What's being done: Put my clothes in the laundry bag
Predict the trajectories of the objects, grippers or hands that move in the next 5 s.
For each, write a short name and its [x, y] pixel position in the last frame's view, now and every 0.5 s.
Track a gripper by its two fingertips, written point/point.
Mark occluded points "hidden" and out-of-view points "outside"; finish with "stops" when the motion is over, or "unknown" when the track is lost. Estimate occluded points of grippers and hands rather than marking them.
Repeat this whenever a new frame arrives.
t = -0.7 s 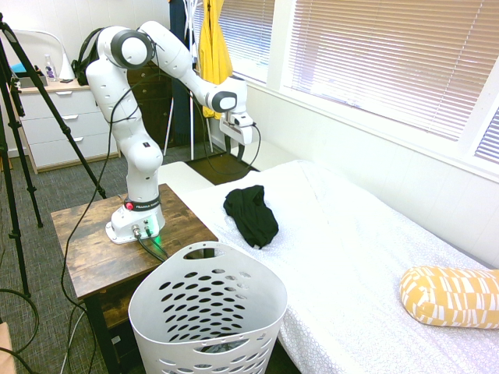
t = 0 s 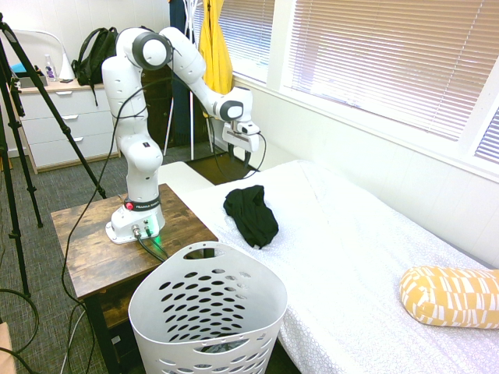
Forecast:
black garment: [251, 215] [251, 215] [251, 215] [251, 216] [252, 217] [252, 217] [252, 217] [252, 216] [253, 209] [260, 196] [274, 181]
gripper: [246, 168]/[234, 162] [257, 183]/[244, 178] [258, 194]/[244, 190] [259, 206]/[244, 202] [260, 209]/[246, 206] [258, 208]/[246, 205] [255, 207]/[249, 206] [253, 205]/[253, 205] [257, 187]/[257, 187] [266, 159]/[266, 159] [281, 139]/[281, 139]

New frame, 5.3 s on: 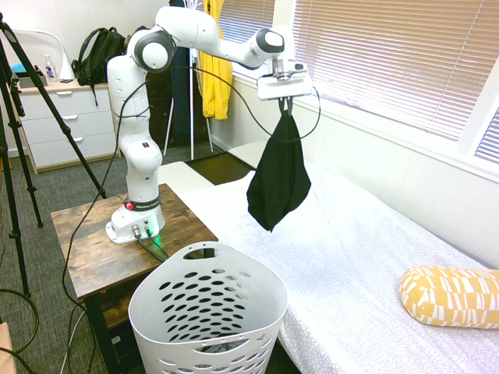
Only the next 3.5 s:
black garment: [279, 173] [253, 200] [228, 227] [199, 280] [209, 316] [212, 333] [214, 348] [214, 348]
gripper: [287, 122]/[287, 122] [267, 129]/[267, 129] [231, 149]/[231, 149] [209, 214]/[209, 214] [211, 246]/[206, 245] [238, 242]/[225, 241] [268, 207]/[252, 206] [270, 178]/[259, 174]

